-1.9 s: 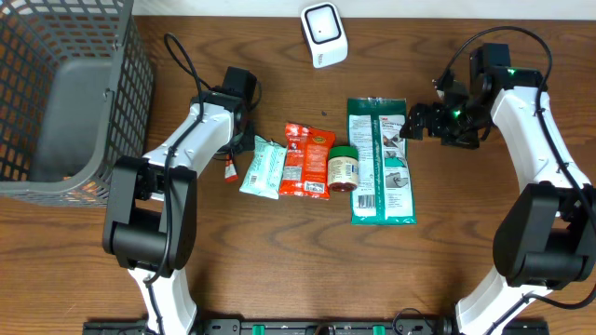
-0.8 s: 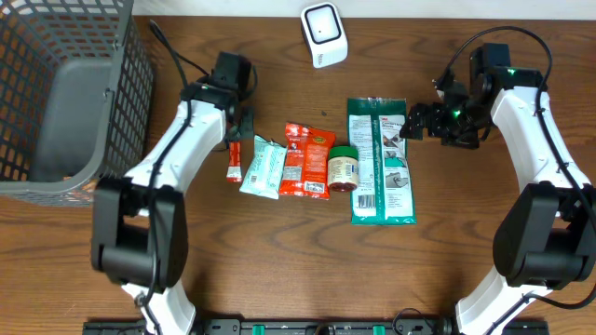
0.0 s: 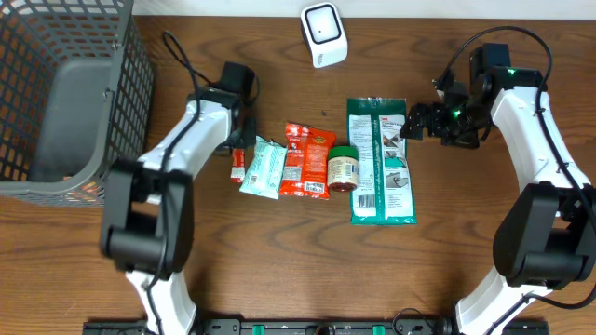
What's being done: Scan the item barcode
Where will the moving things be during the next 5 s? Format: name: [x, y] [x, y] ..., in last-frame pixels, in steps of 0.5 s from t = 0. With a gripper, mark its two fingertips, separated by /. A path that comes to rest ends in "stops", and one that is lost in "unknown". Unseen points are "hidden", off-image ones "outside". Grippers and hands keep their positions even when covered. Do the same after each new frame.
robot's left gripper: [226, 136]/[236, 136] [222, 126]/[225, 126] [224, 133]/[226, 133] [223, 133]/[224, 133] [233, 139]/[235, 139] [200, 92]/[222, 92] [23, 73]/[54, 49] [34, 154]/[56, 123] [56, 174]/[71, 143] [72, 190]/[85, 161] [78, 197]/[89, 170]

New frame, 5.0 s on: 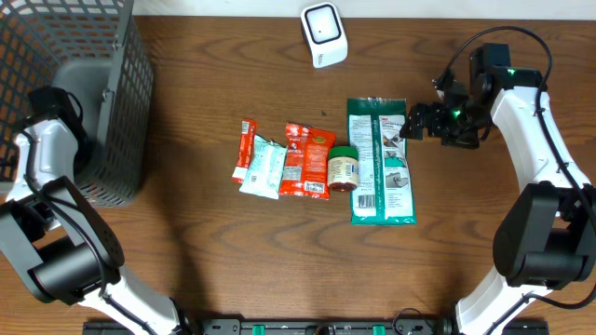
robot's left gripper: [78, 197]/[89, 170] [81, 193]/[90, 171] [81, 166]/[92, 144] [84, 157]/[90, 146] [71, 157]/[87, 130] [80, 167]/[100, 138] [86, 160]/[95, 146] [34, 120]/[45, 101] [193, 157]/[212, 149] [257, 179]/[274, 177] [245, 180]/[281, 175]

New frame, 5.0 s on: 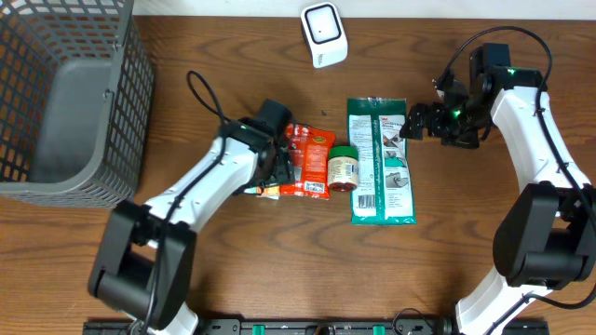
small orange tissue pack: [267, 179] [267, 179] [267, 179] [267, 179] hidden hidden hidden hidden hidden [325, 128] [382, 122]
robot's left gripper: [245, 180]/[281, 175] [176, 145]/[214, 129] [167, 147]/[208, 129] stops
robot's right gripper: [402, 134]/[440, 141] [402, 128]/[440, 136] [392, 122]/[410, 130] [294, 175]/[321, 175] [244, 191]/[280, 181] [243, 181]/[273, 176] [250, 183]/[273, 178] [255, 183]/[275, 178] [265, 183]/[271, 181] [293, 145]/[294, 145] [392, 123]/[393, 123]

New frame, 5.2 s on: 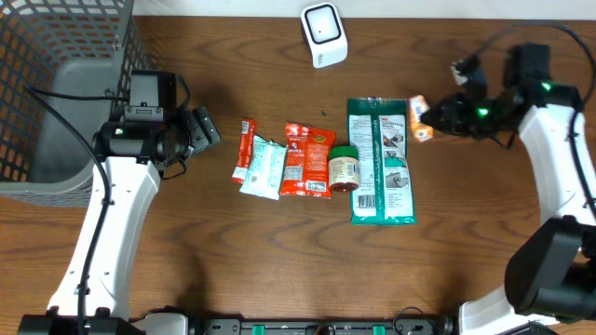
small orange tissue pack: [420, 118] [424, 143] [420, 155] [417, 157] [416, 157] [416, 157] [416, 157] [416, 157] hidden hidden hidden
robot's right gripper: [424, 119]/[424, 119] [430, 145]/[431, 145] [423, 157]/[425, 157] [418, 160]/[429, 164] [424, 156]/[437, 162] [395, 148]/[419, 148] [407, 153]/[426, 153] [404, 151]/[421, 151] [407, 154]/[419, 155] [408, 161]/[421, 161] [421, 150]/[421, 150]

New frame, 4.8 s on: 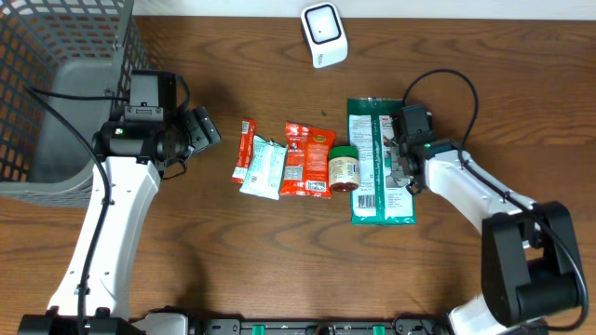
small orange tissue pack: hidden [423, 160] hidden [423, 160] [423, 160] [423, 160] [425, 163] [443, 137] [420, 157] stops
robot's right gripper: [416, 160]/[416, 160] [444, 135]/[455, 137] [412, 163]/[432, 163] [409, 160]/[429, 156] [411, 149]/[430, 145] [411, 165]/[424, 162] [420, 163]/[420, 163] [441, 139]/[441, 139] [421, 159]/[421, 160] [415, 160]/[422, 165] [419, 153]/[434, 157]

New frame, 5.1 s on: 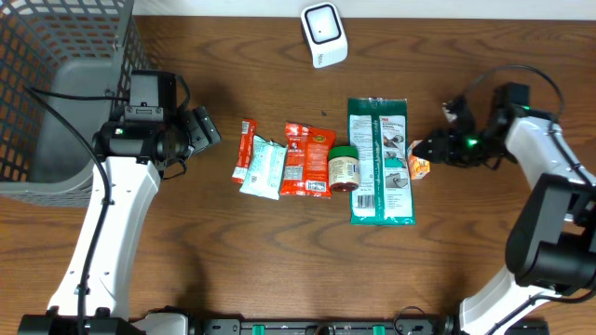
robot's right gripper: [414, 152]/[430, 156] [407, 161]/[425, 160] [412, 161]/[428, 161] [413, 156]/[434, 156] [413, 111]/[457, 110] [392, 124]/[416, 123] [375, 131]/[419, 128] [381, 140]/[412, 139] [372, 141]/[406, 138] [375, 149]/[411, 146] [431, 142]/[434, 143]

